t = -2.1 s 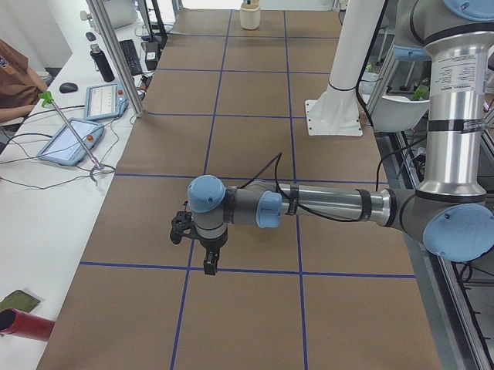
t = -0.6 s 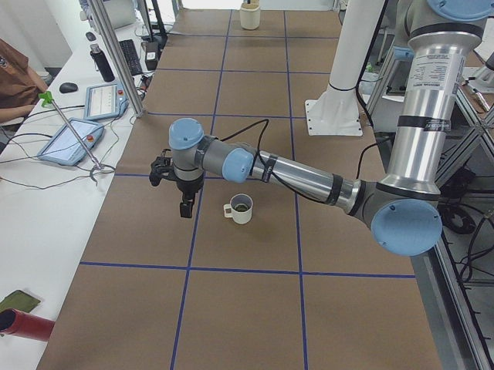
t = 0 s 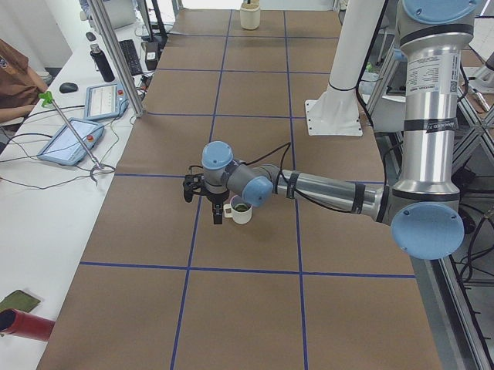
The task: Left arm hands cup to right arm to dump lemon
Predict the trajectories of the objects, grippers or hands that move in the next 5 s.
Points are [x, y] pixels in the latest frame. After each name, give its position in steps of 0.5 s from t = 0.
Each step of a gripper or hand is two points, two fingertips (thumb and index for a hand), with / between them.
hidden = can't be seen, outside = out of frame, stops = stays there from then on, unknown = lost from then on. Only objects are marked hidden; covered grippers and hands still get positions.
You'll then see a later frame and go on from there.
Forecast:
white mug: [239, 209] [239, 209] [239, 209] [239, 207] [230, 172] [218, 136] [202, 107] [202, 93] [204, 85] [207, 80] [212, 74]
robot's left gripper: [218, 221]/[218, 199] [233, 222]/[232, 201] [239, 223]/[239, 204] [241, 214]/[241, 211] [240, 181]/[240, 180] [220, 136]/[220, 136] [206, 105]/[206, 105] [211, 88]/[210, 88] [209, 83]/[208, 83] [212, 77]/[212, 76] [217, 70]/[217, 70]
robot's right gripper: [252, 8]/[251, 3] [253, 8]/[252, 3] [253, 9]/[252, 3] [253, 8]/[252, 3] [253, 7]/[252, 2] [251, 8]/[248, 4] [234, 15]/[228, 11] [223, 33]/[217, 27] [232, 44]/[222, 40] [248, 67]/[237, 63] [253, 76]/[241, 71]

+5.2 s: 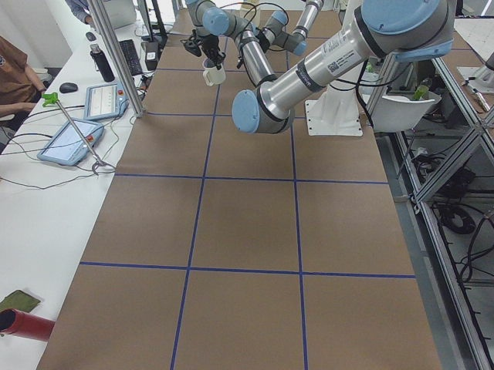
white mug: [214, 72] [221, 72] [228, 72] [234, 72] [236, 71] [237, 70] [238, 69] [238, 69] [237, 68] [235, 66] [228, 56]
robot's left gripper: [220, 70]/[219, 69] [227, 71]/[227, 71] [235, 72]/[235, 71] [240, 71]/[240, 71] [242, 69]/[242, 69] [243, 68]/[243, 68] [244, 68]/[244, 68] [245, 67]/[245, 67] [248, 68]/[241, 63] [248, 66]/[238, 58] [245, 66]/[235, 57]
robot's right gripper: [253, 77]/[241, 72] [252, 78]/[240, 73] [251, 78]/[239, 73] [250, 78]/[239, 73] [250, 79]/[239, 73] [250, 79]/[239, 73] [250, 79]/[239, 73] [249, 79]/[239, 74] [249, 79]/[238, 74] [247, 79]/[237, 73] [235, 69]/[227, 62]

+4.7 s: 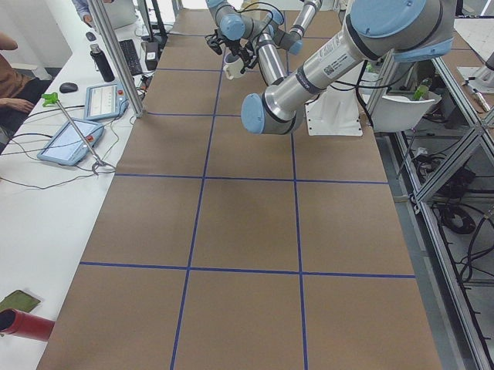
white mug: [234, 66] [223, 48] [212, 31] hidden hidden hidden hidden hidden hidden hidden hidden
robot's left gripper: [247, 66]/[236, 57] [245, 66]/[234, 57] [245, 64]/[235, 54] [246, 62]/[235, 52] [244, 62]/[233, 52] [241, 63]/[230, 53] [239, 64]/[228, 53] [237, 63]/[225, 53] [236, 63]/[224, 52] [235, 62]/[223, 51] [232, 61]/[220, 50]
robot's right gripper: [243, 76]/[233, 70] [228, 60]/[221, 52] [223, 39]/[220, 29] [225, 21]/[224, 11] [229, 13]/[229, 5] [236, 8]/[236, 3] [241, 1]/outside [244, 1]/[244, 1] outside/[248, 3] outside/[246, 5] outside/[246, 6]

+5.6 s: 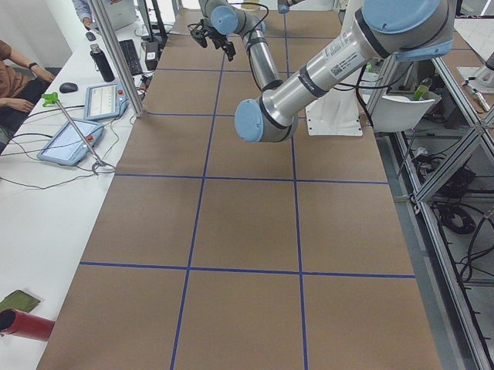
human hand on the right: [49, 82]/[54, 81] [49, 82]/[54, 81] [49, 82]/[54, 81] [49, 82]/[54, 81] [49, 82]/[54, 81] [42, 87]/[47, 88] [34, 93]/[38, 97] [31, 96]/[35, 100] stops

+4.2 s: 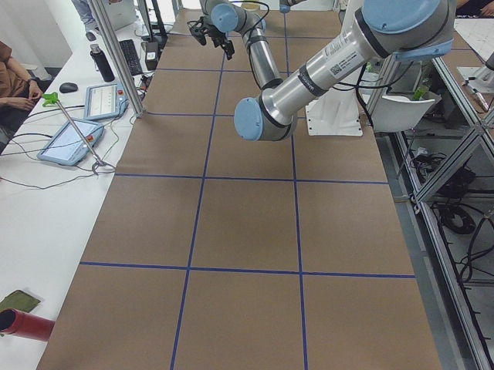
white mug: hidden hidden hidden hidden hidden hidden hidden hidden hidden [193, 14] [202, 27]
robot's left gripper: [230, 60]/[218, 48] [230, 60]/[219, 48] [230, 61]/[219, 50] [230, 62]/[219, 51] [230, 64]/[219, 53] [230, 67]/[219, 56] [230, 69]/[219, 57] [228, 69]/[218, 57] [223, 67]/[213, 55] [220, 66]/[210, 53] [219, 65]/[209, 51]
robot's right gripper: outside outside outside outside outside outside outside outside [199, 3]/[199, 2] [200, 26]/[200, 21] [211, 47]/[210, 38]

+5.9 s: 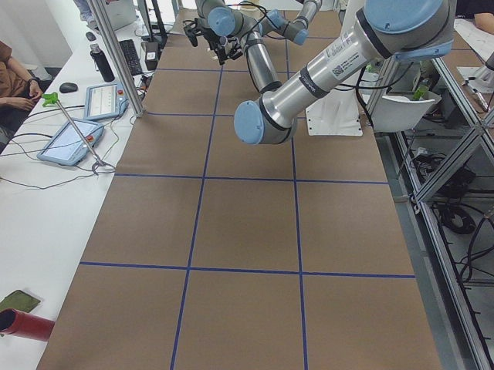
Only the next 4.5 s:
white mug: [218, 49] [223, 54] [225, 57] [226, 60] stops
robot's left gripper: [222, 65]/[214, 51] [226, 64]/[220, 50] [228, 64]/[222, 50] [228, 67]/[222, 53] [230, 68]/[225, 55] [229, 70]/[225, 58] [232, 69]/[229, 60] [235, 68]/[232, 61] stops
robot's right gripper: [226, 63]/[224, 51] [230, 69]/[227, 57] [235, 75]/[231, 63] stops

